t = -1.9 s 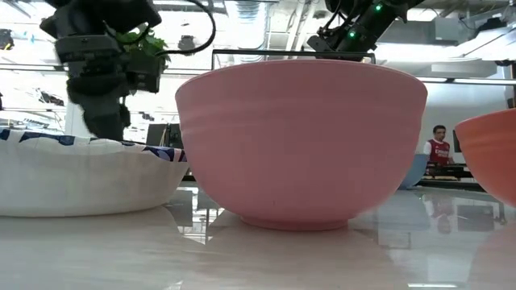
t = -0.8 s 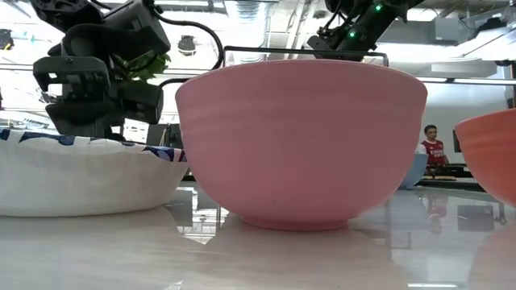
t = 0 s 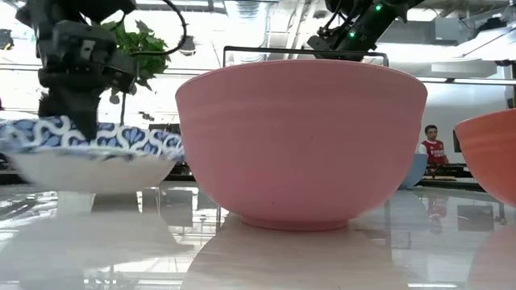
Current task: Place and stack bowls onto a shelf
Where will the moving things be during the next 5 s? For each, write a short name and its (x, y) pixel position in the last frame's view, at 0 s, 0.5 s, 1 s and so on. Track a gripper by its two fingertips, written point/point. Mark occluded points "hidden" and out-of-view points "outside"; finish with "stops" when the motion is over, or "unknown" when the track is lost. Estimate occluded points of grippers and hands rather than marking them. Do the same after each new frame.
white bowl with blue pattern: (92, 155) (146, 99) hidden hidden hidden hidden hidden hidden hidden hidden hidden
robot's left gripper: (91, 138)/(91, 138) (123, 96)/(123, 96) (175, 60)/(175, 60) (216, 86)/(216, 86) (247, 109)/(247, 109) (250, 131)/(250, 131) (249, 132)/(254, 128) (242, 137)/(254, 127) (231, 136)/(244, 127) (224, 121)/(235, 112) (231, 114)/(242, 105)
robot's right gripper: (309, 91)/(321, 97) (308, 97)/(320, 102) (304, 100)/(316, 105) (309, 77)/(321, 84) (312, 83)/(324, 89) (315, 86)/(328, 92) (315, 86)/(327, 92) (315, 86)/(327, 92) (315, 86)/(327, 91) (310, 105)/(322, 111) (314, 116)/(326, 122)

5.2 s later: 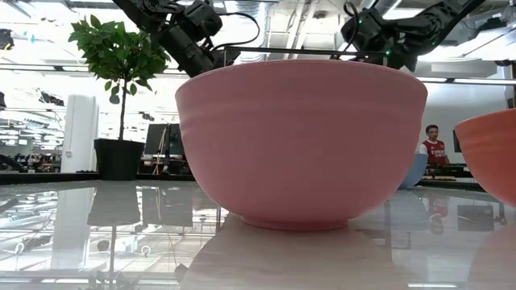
robot's left gripper: (232, 114)/(243, 104) (232, 114)/(242, 105) (233, 114)/(242, 105) (233, 92)/(241, 81) (227, 50)/(224, 31) (209, 18)/outside (193, 6)/outside (197, 11)/outside (197, 11)/outside (195, 14)/outside (189, 24)/(173, 3)
robot's right gripper: (309, 115)/(321, 120) (303, 128)/(315, 132) (311, 100)/(322, 106) (327, 110)/(338, 115) (331, 115)/(342, 119) (337, 122)/(349, 126) (354, 135)/(366, 138) (370, 144)/(382, 143) (376, 153)/(388, 152) (359, 135)/(368, 135) (369, 143)/(375, 141)

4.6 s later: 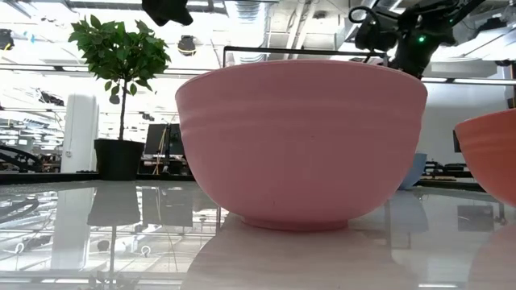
blue bowl: (397, 170) (397, 170) (397, 170) (373, 128) (346, 79) (319, 30) (299, 47) (278, 50) (266, 66) (259, 60) (254, 55)
robot's left gripper: (190, 20)/outside (188, 26)/(172, 5) (188, 27)/(171, 7) (190, 34)/(177, 19) (199, 44)/(198, 34) (223, 8)/(219, 3) (227, 19)/(239, 6) (223, 37)/(236, 24) (224, 37)/(237, 23) (214, 47)/(228, 37) (221, 57)/(231, 51)
robot's right gripper: (361, 137)/(369, 136) (370, 145)/(376, 143) (378, 169)/(382, 164) (380, 154)/(380, 154) (348, 88)/(349, 88) (319, 12)/(319, 12) (295, 47)/(295, 47) (272, 57)/(272, 56) (257, 77)/(257, 76) (250, 70)/(251, 69) (248, 67)/(248, 66)

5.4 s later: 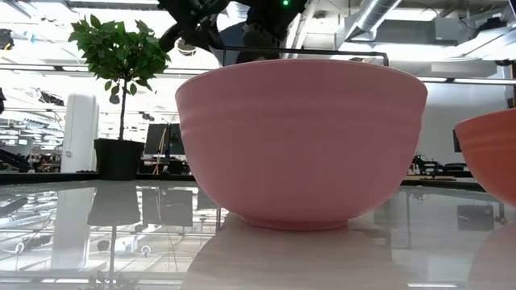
blue bowl: (249, 51) (242, 52) (234, 54) (230, 55) hidden hidden hidden hidden hidden hidden hidden
robot's left gripper: (224, 55)/(225, 54) (220, 57)/(220, 57) (213, 75)/(213, 75) (212, 83)/(212, 83) (217, 117)/(217, 117) (226, 130)/(226, 130) (229, 128)/(229, 128) (229, 129)/(229, 129) (231, 131)/(231, 131) (231, 134)/(231, 134) (238, 134)/(238, 134)
robot's right gripper: (243, 63)/(244, 61) (239, 57)/(244, 47) outside outside outside outside outside outside (311, 6)/(316, 4) stops

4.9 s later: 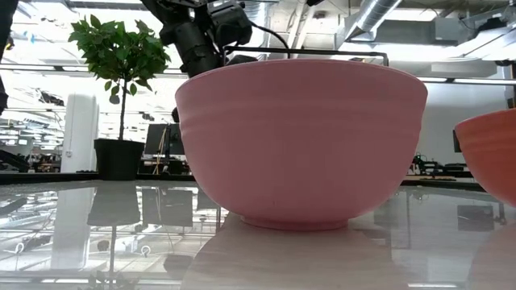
pink bowl: (301, 141) (301, 141) (301, 141) (301, 141) (301, 141) (301, 141) (301, 141) (301, 141) (301, 141) (301, 141) (291, 135)
robot's left gripper: (234, 136)/(234, 136) (245, 131)/(252, 126) (245, 133)/(258, 119) (224, 122)/(237, 109) (185, 57)/(174, 38) outside outside (222, 20)/(183, 5) (184, 4)/(111, 2) (216, 107)/(148, 136) (191, 131)/(181, 134)
robot's right gripper: (309, 6)/(315, 5) (309, 12)/(313, 11) (310, 12)/(314, 12) (311, 13)/(315, 13) (317, 19)/(320, 18) (314, 17)/(318, 17) (321, 21)/(325, 24) (326, 14)/(330, 20) (328, 1)/(334, 12) outside/(334, 6) outside/(335, 6)

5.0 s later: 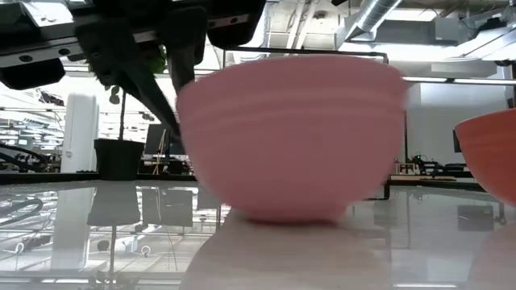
pink bowl: (291, 135) (299, 72) (238, 0) (237, 1) (252, 24) (262, 42) (268, 39) (275, 45) (280, 61) (283, 74) (281, 76)
robot's left gripper: (191, 131)/(181, 134) (204, 68)/(204, 69) outside outside (222, 20)/(222, 20) (238, 35)/(238, 35) (217, 14)/(217, 14) (235, 70)/(235, 70) stops
robot's right gripper: outside/(335, 6) outside/(335, 6) outside/(338, 9) (352, 15)/(357, 22) (351, 26)/(353, 28) (351, 33)/(354, 34) stops

